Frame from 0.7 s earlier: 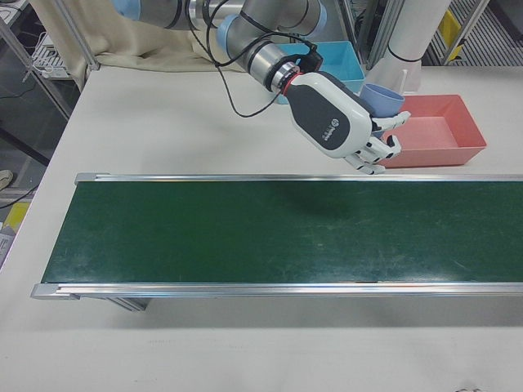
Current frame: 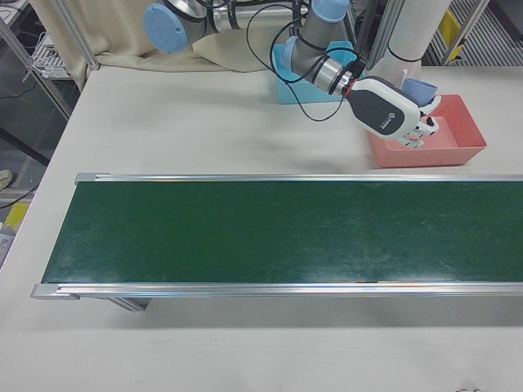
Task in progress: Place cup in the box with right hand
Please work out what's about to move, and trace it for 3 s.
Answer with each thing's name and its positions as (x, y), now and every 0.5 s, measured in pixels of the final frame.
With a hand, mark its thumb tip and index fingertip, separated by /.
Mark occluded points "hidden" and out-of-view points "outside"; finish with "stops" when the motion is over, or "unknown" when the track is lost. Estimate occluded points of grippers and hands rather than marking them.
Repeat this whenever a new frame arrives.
blue plastic cup: (415, 100) (410, 111) (404, 122) (402, 129) (409, 125) (415, 120) (417, 117)
robot hand: (422, 95)/(440, 96) (416, 86)/(443, 100) (410, 78)/(446, 103) (399, 77)/(439, 111) (373, 97)/(408, 131) (348, 117)/(377, 151) (290, 151)/(294, 205)

